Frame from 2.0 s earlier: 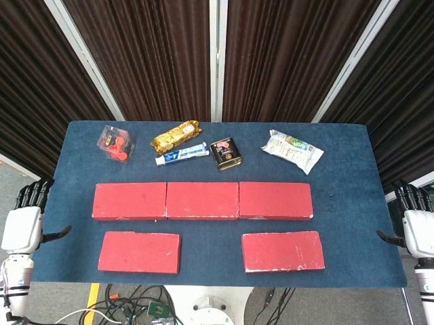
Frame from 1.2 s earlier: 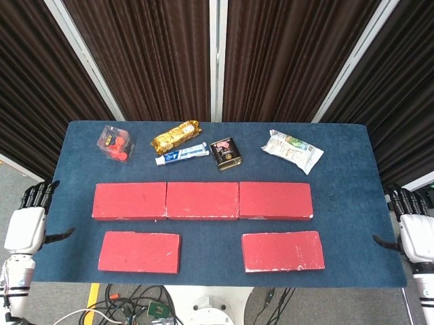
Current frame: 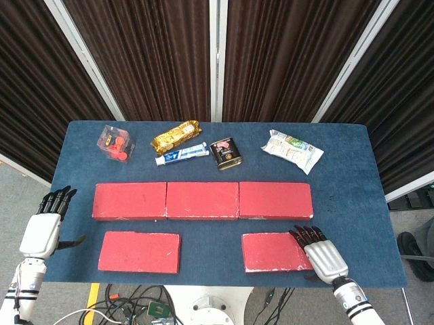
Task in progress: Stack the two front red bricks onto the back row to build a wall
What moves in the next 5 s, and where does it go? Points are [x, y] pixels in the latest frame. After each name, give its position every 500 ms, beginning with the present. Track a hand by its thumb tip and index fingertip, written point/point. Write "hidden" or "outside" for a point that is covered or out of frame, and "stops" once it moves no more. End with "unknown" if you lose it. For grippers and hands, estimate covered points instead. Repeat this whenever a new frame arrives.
red brick with chipped paint: [283, 251] [283, 251] [282, 251] [281, 250] [281, 250] [281, 249] [279, 247] [268, 231] [248, 199] [235, 195] [236, 198]
left robot hand: [85, 237]/[76, 190] [81, 236]/[71, 190] [78, 237]/[68, 190] [77, 237]/[66, 190] [76, 237]/[65, 190] [75, 237]/[65, 190] [75, 238]/[65, 190] [73, 238]/[63, 190] [74, 238]/[64, 191] [72, 238]/[60, 191] [71, 238]/[59, 190]
right robot hand: [305, 277]/[290, 232] [292, 276]/[277, 232] [288, 274]/[272, 228] [284, 272]/[269, 228] [282, 272]/[267, 227] [281, 271]/[267, 226] [279, 268]/[266, 223] [269, 253]/[254, 206] [249, 221]/[233, 175] [236, 216]/[220, 172] [236, 218]/[222, 175]

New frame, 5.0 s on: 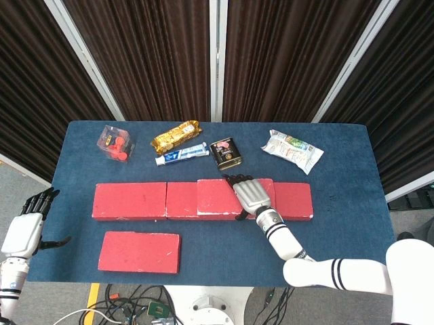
left robot hand: [71, 238]/[59, 190] [70, 238]/[59, 190] [71, 238]/[60, 190] [69, 238]/[58, 191] [70, 238]/[59, 191] [70, 238]/[59, 191] [72, 237]/[61, 189] [83, 252]/[80, 202] [117, 275]/[128, 224] [133, 279]/[146, 232] [140, 276]/[153, 230]
right robot hand: [236, 218]/[222, 175] [236, 216]/[223, 173] [235, 217]/[223, 174] [235, 218]/[223, 175] [235, 217]/[223, 175] [235, 218]/[222, 175] [236, 217]/[222, 171] [252, 200]/[243, 150] [274, 190]/[271, 138] [277, 192]/[275, 140] [280, 193]/[278, 141]

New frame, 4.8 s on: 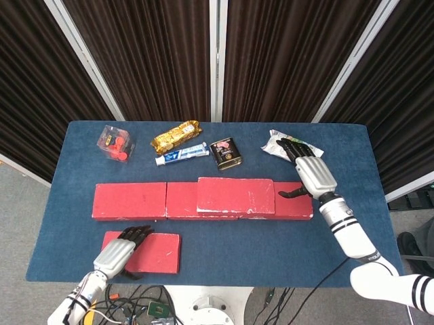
red brick: [140, 253] [140, 253] [140, 252] [136, 249] [122, 234] [133, 206] [148, 199] [154, 196] [155, 196] [157, 197] [159, 197]
left robot hand: [140, 277]/[154, 230] [138, 276]/[153, 231] [138, 274]/[151, 230] [135, 272]/[147, 227] [123, 257]/[131, 209] [134, 228]/[143, 183] [149, 218]/[158, 176] [155, 215]/[163, 174] [157, 215]/[165, 174] [159, 216]/[166, 175] [161, 216]/[167, 175]
right robot hand: [279, 193]/[277, 141] [282, 193]/[281, 142] [284, 193]/[282, 142] [285, 193]/[284, 142] [288, 191]/[287, 140] [287, 191]/[286, 140] [289, 191]/[289, 140] [292, 190]/[293, 140] stops

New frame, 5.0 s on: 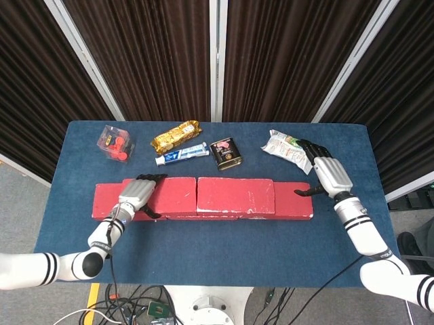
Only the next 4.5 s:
left robot hand: [161, 216]/[167, 175] [161, 217]/[167, 176] [160, 217]/[167, 177] [163, 215]/[170, 175] [164, 216]/[171, 176] [164, 217]/[172, 176] [165, 217]/[174, 176] [165, 216]/[174, 175] [159, 215]/[168, 171] [140, 207]/[144, 158]
right robot hand: [295, 191]/[296, 142] [295, 191]/[297, 142] [295, 191]/[297, 142] [294, 191]/[296, 142] [295, 191]/[297, 142] [296, 191]/[298, 142] [297, 190]/[300, 142] [298, 190]/[301, 141] [301, 190]/[304, 141] [307, 191]/[311, 139]

